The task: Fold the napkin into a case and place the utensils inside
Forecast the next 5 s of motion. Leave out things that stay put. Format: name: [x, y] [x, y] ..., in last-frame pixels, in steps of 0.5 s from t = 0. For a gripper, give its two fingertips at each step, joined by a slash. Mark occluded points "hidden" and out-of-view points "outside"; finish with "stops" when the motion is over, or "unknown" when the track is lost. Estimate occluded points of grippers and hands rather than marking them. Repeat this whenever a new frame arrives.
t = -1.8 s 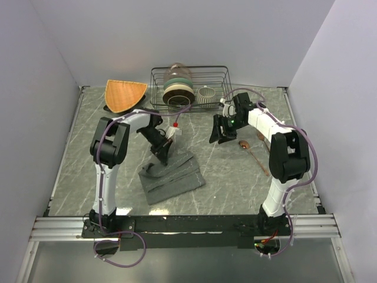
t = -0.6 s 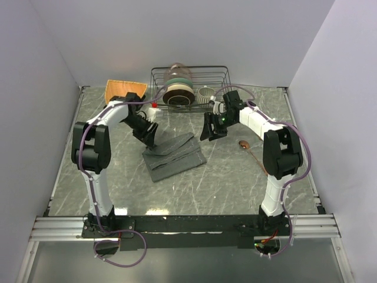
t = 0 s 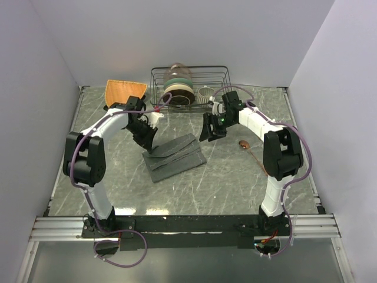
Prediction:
robot's left gripper: [151, 150]/[151, 150] [151, 161]/[153, 163] [151, 160]/[155, 165] [154, 158]/[158, 164] [154, 163]/[157, 169] [154, 162]/[157, 169] [154, 162]/[158, 171] [153, 159]/[157, 167] [149, 154]/[153, 161] [147, 150]/[151, 156] [148, 151]/[152, 156]
robot's right gripper: [200, 140]/[207, 140] [188, 138]/[195, 138] [178, 146]/[184, 145] [181, 150]/[186, 149] [180, 150]/[186, 150] [183, 160]/[188, 161] [185, 166]/[189, 166] stops

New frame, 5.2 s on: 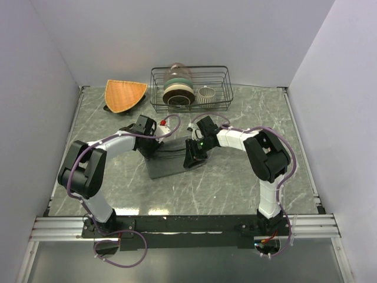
robot's left gripper: [148, 151]/[152, 156] [148, 149]/[153, 156] [149, 150]/[154, 159] [140, 135]/[150, 144] [142, 141]/[145, 141] [148, 155]/[149, 155] stops
robot's right gripper: [184, 167]/[188, 167] [182, 165]/[187, 166] [172, 145]/[177, 145] [175, 153]/[180, 153] [176, 153]/[180, 153] [176, 153]/[180, 153] [177, 154]/[183, 153] [187, 170]/[188, 162] [186, 165]/[188, 156] [184, 175]/[184, 164] [178, 178]/[178, 178]

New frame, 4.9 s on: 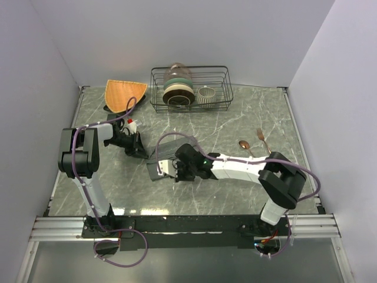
dark grey cloth napkin: [174, 160] [174, 160] [174, 162] [175, 166] [175, 168] [175, 168] [174, 168] [175, 168] [178, 165] [182, 160] [182, 160]
robot's right gripper: [180, 176]/[180, 176] [181, 176]/[181, 166] [180, 177]/[180, 177] [175, 173]/[175, 173] [179, 164]/[179, 164] [170, 181]/[171, 172] [158, 184]/[159, 173] [156, 178]/[156, 172] [163, 164]/[163, 164] [161, 158]/[161, 158] [165, 160]/[165, 160]

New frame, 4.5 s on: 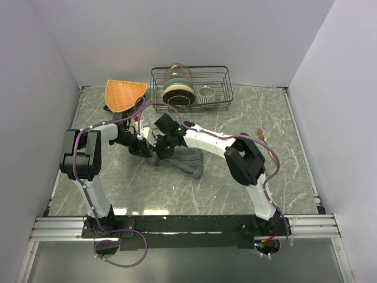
robot's left gripper: [151, 157]/[151, 157] [151, 155]/[152, 155] [141, 144]/[146, 147] [150, 153]/[153, 165] [159, 152]/[160, 164] [161, 156]/[161, 161] [162, 155]/[162, 155] [161, 152]/[161, 152] [160, 145]/[160, 145] [161, 149]/[161, 149] [161, 149]/[161, 149]
robot's right gripper: [161, 158]/[161, 158] [165, 160]/[165, 160] [166, 160]/[166, 160] [165, 160]/[165, 160] [166, 160]/[166, 160] [166, 159]/[166, 159] [166, 157]/[169, 154] [176, 140]/[177, 139] [182, 149]/[182, 149] [180, 150]/[183, 148] [186, 160]/[192, 153]

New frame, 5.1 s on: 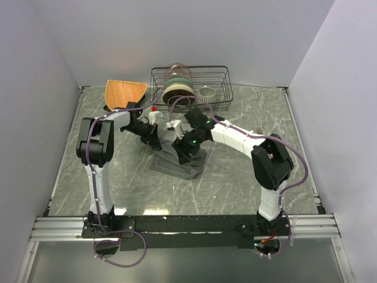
dark grey cloth napkin: [178, 160] [177, 159] [177, 157] [177, 157] [177, 157] [178, 156] [179, 155] [181, 154] [182, 153] stops
robot's left gripper: [161, 149]/[161, 149] [162, 149]/[162, 149] [162, 149]/[162, 149] [155, 144]/[158, 146] [157, 161]/[157, 169] [161, 162]/[159, 170] [160, 167]/[159, 170] [167, 148]/[167, 148] stops
robot's right gripper: [180, 163]/[185, 155] [182, 161]/[184, 157] [183, 147]/[183, 147] [188, 155]/[188, 155] [189, 154]/[189, 154] [189, 154]/[189, 154] [190, 155]/[190, 155] [190, 155]/[190, 155] [190, 155]/[190, 155] [189, 143]/[195, 134] [172, 148]/[175, 137]

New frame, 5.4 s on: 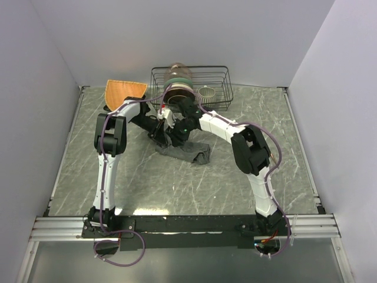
robot's left gripper: [167, 146]/[167, 146] [160, 141]/[163, 141] [159, 131]/[163, 133] [165, 135]/[168, 137] [165, 138]/[167, 139] [166, 139]/[166, 139] [165, 140]/[165, 140] [163, 140]/[163, 140] [163, 139]/[163, 139] [159, 139]/[162, 142] [160, 136]/[163, 140]
robot's right gripper: [173, 146]/[175, 140] [177, 144]/[178, 142] [177, 144]/[178, 141] [177, 144]/[178, 141] [177, 142]/[179, 139] [171, 139]/[177, 131] [168, 144]/[174, 137] [167, 148]/[173, 142] [167, 144]/[169, 141] stops

